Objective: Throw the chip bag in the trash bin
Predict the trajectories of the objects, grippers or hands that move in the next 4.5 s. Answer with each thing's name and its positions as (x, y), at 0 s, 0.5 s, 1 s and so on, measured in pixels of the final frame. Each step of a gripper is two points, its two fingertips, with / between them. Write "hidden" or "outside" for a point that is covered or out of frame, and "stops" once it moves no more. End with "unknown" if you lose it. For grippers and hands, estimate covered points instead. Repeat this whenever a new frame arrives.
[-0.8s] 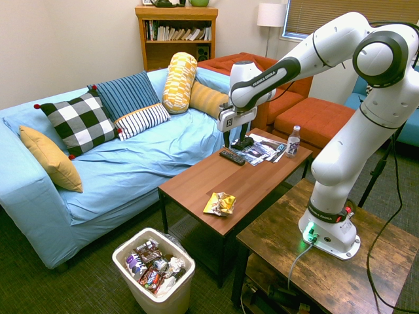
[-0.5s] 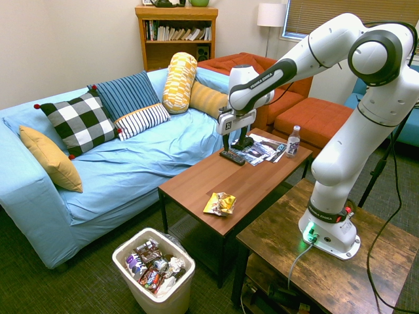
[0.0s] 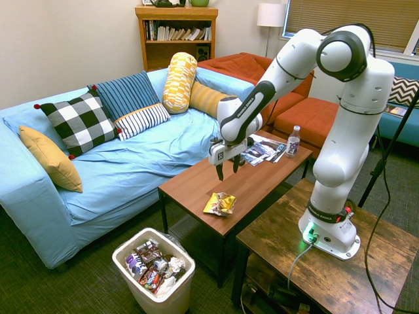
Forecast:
yellow chip bag: (220, 204) (220, 204) (219, 205) (218, 204) (217, 203) (211, 199) (189, 208) (168, 219) (158, 235) (159, 236)
robot gripper: (221, 181)/(235, 173) (219, 200)/(233, 192) (216, 206)/(229, 198) (215, 207)/(226, 199) (216, 204)/(223, 199) (213, 199)/(217, 196) (191, 207)/(194, 204) (170, 217)/(172, 214) (158, 234)/(161, 231) (158, 236)/(161, 234)

